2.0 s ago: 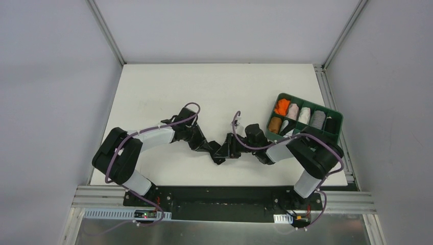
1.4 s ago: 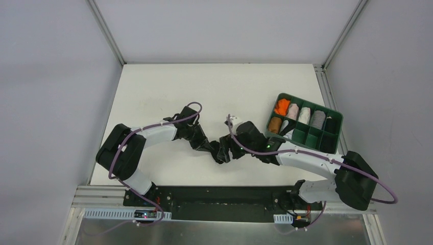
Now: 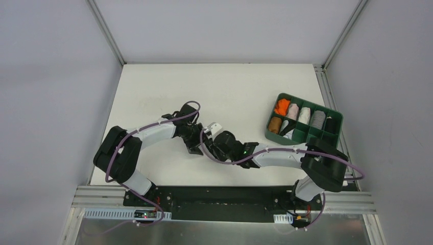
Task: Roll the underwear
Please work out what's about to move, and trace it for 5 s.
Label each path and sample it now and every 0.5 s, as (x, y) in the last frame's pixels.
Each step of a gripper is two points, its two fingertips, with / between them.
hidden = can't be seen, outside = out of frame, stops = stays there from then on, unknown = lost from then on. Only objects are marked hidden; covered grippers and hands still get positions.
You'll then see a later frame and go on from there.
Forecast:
black underwear: (214, 150) (210, 153) (206, 157) (206, 158) hidden hidden hidden hidden hidden hidden hidden
robot's right gripper: (216, 152)/(216, 151) (210, 159)/(210, 159) (207, 159)/(208, 159) (210, 158)/(217, 157) (208, 160)/(220, 148) (204, 168)/(212, 154) (206, 166)/(211, 156) (207, 162)/(211, 155) (204, 167)/(214, 153) (205, 166)/(214, 153) (209, 160)/(210, 159)

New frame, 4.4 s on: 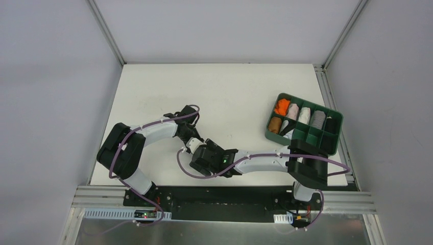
robot's left gripper: (204, 155)/(207, 153) (204, 155)/(207, 153) (198, 156)/(210, 149) (197, 158)/(210, 150) (204, 153)/(206, 152) (205, 155)/(207, 153) (205, 155)/(207, 153) (205, 155)/(207, 153) (202, 155)/(206, 153) (191, 143)/(199, 135) (184, 134)/(192, 126)
robot's right gripper: (205, 167)/(215, 152) (209, 161)/(211, 159) (208, 161)/(211, 158) (206, 162)/(209, 161) (205, 163)/(212, 160) (209, 162)/(221, 151) (208, 167)/(218, 153) (211, 165)/(215, 159) (211, 164)/(213, 161) (213, 166)/(215, 163) (241, 137)/(244, 135)

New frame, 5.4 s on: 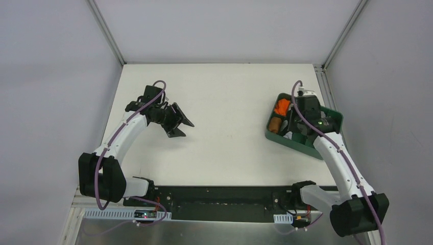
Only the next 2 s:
robot's right gripper: (291, 126)/(295, 127) (300, 134)/(304, 135) (298, 138)/(302, 139) (296, 139)/(301, 140) (295, 130)/(310, 134)

